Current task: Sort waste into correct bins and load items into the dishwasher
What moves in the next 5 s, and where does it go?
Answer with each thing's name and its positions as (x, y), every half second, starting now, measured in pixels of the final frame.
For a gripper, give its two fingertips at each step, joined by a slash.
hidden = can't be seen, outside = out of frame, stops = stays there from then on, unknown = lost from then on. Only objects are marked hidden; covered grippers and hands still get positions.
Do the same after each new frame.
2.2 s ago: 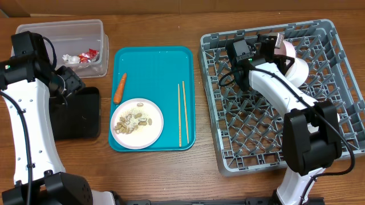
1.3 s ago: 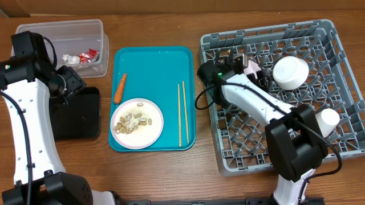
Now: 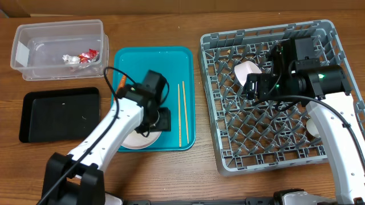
pale pink plate: (137, 124) (137, 124) (137, 124) (134, 123) (129, 121) (118, 110) (99, 105) (76, 106) (70, 99) (69, 94) (97, 92)
rice and peanut scraps: hidden hidden hidden hidden hidden hidden (93, 106) (70, 114) (68, 117) stops
robot's left gripper: (151, 129)/(167, 128) (156, 126)/(168, 125) (159, 131)/(167, 131) (159, 128)/(160, 128) (154, 122)/(154, 122) (151, 111)/(151, 111) (122, 97)/(122, 97) (95, 93)/(95, 93) (68, 85)/(68, 85) (66, 81)/(66, 81) (77, 84)/(77, 84)
robot's right gripper: (245, 90)/(275, 90) (245, 90)/(275, 90) (245, 90)/(275, 90) (245, 90)/(275, 90) (249, 96)/(279, 97) stops

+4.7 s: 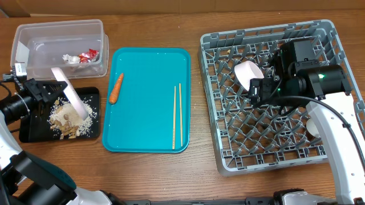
pale pink plate: (70, 93) (115, 91) (161, 106) (168, 108) (168, 108) (168, 110) (168, 113) (171, 112) (248, 53) (339, 38) (341, 40)
robot's left gripper: (66, 84)/(66, 84) (113, 83)/(113, 82) (181, 102)/(181, 102) (180, 104)/(188, 103) (89, 93)/(102, 85) (83, 96)/(99, 87) stops
robot's right gripper: (249, 96)/(280, 96) (250, 96)/(281, 96) (250, 95)/(281, 96) (250, 95)/(281, 96) (205, 102)/(232, 94) (185, 108)/(206, 103) (190, 110)/(199, 108) (196, 109)/(196, 109) (277, 56)/(277, 56) outside (359, 65)/(359, 65)

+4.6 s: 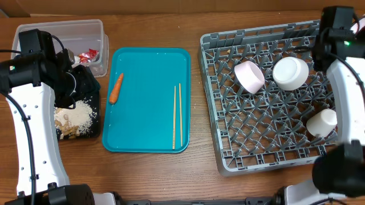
pink bowl: (249, 77) (249, 77) (249, 77) hidden hidden hidden hidden (284, 67) stops
pale pink plate: (358, 38) (336, 40) (315, 43) (311, 45) (310, 47) (323, 45) (335, 42) (343, 41) stops
grey dishwasher rack: (282, 96) (282, 96) (282, 96) (282, 96) (285, 95) (296, 93) (308, 90) (315, 88) stops
robot's right gripper: outside (357, 65)/(357, 65) (321, 64)/(330, 66) (265, 65)/(276, 67) (208, 107)/(216, 105) (201, 109)/(210, 107) (224, 87)/(236, 86) (232, 81)/(250, 80) (206, 100)/(224, 96) (168, 123)/(185, 117) (169, 123)/(180, 122)

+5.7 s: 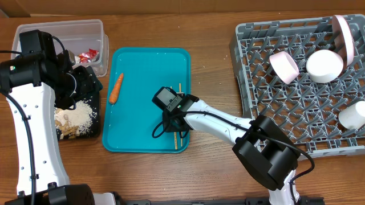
wooden chopstick: (173, 117) (178, 118) (236, 89) (249, 95) hidden hidden hidden hidden hidden hidden hidden
wooden chopstick: (181, 114) (181, 116) (181, 116) (181, 116) (181, 116) (181, 116) (181, 116) (181, 116) (182, 116) (198, 105) (238, 94)
robot's right gripper: (176, 125)/(177, 125) (181, 123)/(182, 123) (240, 98)/(240, 98) (260, 106)/(260, 106) (253, 105)/(265, 105) (192, 101)/(204, 98) (180, 117)/(189, 114) (181, 119)/(187, 118) (184, 120)/(185, 120) (193, 117)/(193, 117) (249, 89)/(249, 89)

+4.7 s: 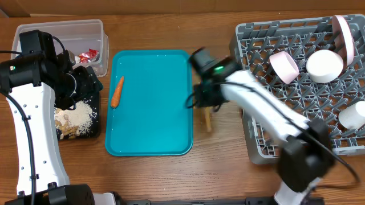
pink bowl: (284, 67) hidden (284, 67) hidden hidden hidden (268, 67) hidden (268, 67) stops
pale pink plate: (343, 41) (343, 41) (343, 41) (342, 42) (342, 43) (335, 45) (330, 46) (330, 46) hidden hidden (330, 46)
wooden chopstick: (205, 99) (259, 91) (257, 107) hidden hidden hidden hidden hidden hidden hidden hidden
grey dishwasher rack: (315, 88) (315, 88) (315, 88) (313, 88) (312, 88) (304, 90) (297, 91) stops
robot's left gripper: (82, 98)/(102, 86) (82, 98)/(102, 86) (82, 98)/(102, 86) (82, 99)/(102, 87) (82, 99)/(102, 87) (82, 99)/(102, 87) (82, 99)/(102, 87) (93, 90)/(116, 82) (111, 88)/(132, 85) (118, 96)/(131, 95) (122, 101)/(127, 101)
robot's right gripper: (207, 101)/(207, 101) (260, 93)/(260, 93) (259, 104)/(265, 103) (255, 93)/(260, 92) (245, 94)/(247, 93) (229, 107)/(231, 107) (226, 114)/(234, 113) (234, 82)/(246, 82) (285, 79)/(305, 86) stops

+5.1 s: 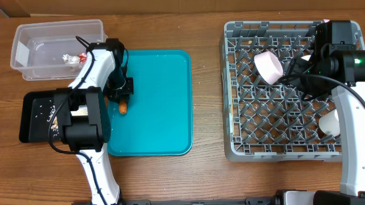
orange carrot: (122, 98) (101, 107) (80, 115) (64, 122) stops
robot's left gripper: (121, 103)/(126, 102) (83, 91)/(89, 88) (60, 120)/(63, 116) (65, 128)/(73, 119) (99, 82)/(119, 77) (110, 115)/(141, 113) (85, 128)/(121, 126) (86, 135)/(122, 132) stops
robot's right gripper: (285, 79)/(306, 87) (285, 79)/(306, 87) (285, 79)/(306, 87) (285, 79)/(306, 87) (250, 65)/(279, 68) (251, 85)/(280, 89) (265, 111)/(297, 111) (264, 112)/(295, 113) (265, 122)/(296, 119) (262, 114)/(293, 110) (258, 118)/(288, 113)

